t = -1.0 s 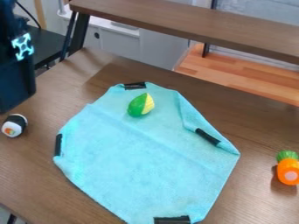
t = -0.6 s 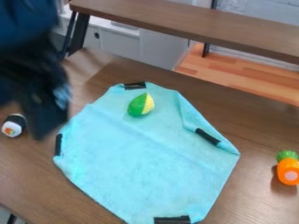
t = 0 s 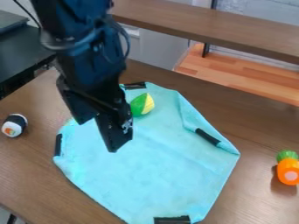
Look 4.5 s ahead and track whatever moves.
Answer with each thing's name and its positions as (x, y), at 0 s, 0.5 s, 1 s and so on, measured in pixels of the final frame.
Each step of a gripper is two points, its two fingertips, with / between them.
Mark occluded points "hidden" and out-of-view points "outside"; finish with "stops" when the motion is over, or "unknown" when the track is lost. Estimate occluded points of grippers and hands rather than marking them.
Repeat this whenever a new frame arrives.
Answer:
green and yellow toy corn: (141, 105) (141, 105) (141, 105) (141, 105) (141, 105) (139, 105) (140, 108) (118, 94) (97, 82) (82, 81)
black robot gripper: (81, 123)/(113, 151) (104, 117)/(128, 142) (121, 106)/(144, 126) (129, 99)/(151, 117) (132, 99)/(154, 116) (129, 100)/(148, 118) (129, 106)/(145, 121) (108, 94)/(126, 105) (86, 83)/(104, 93) (71, 81)/(89, 91)

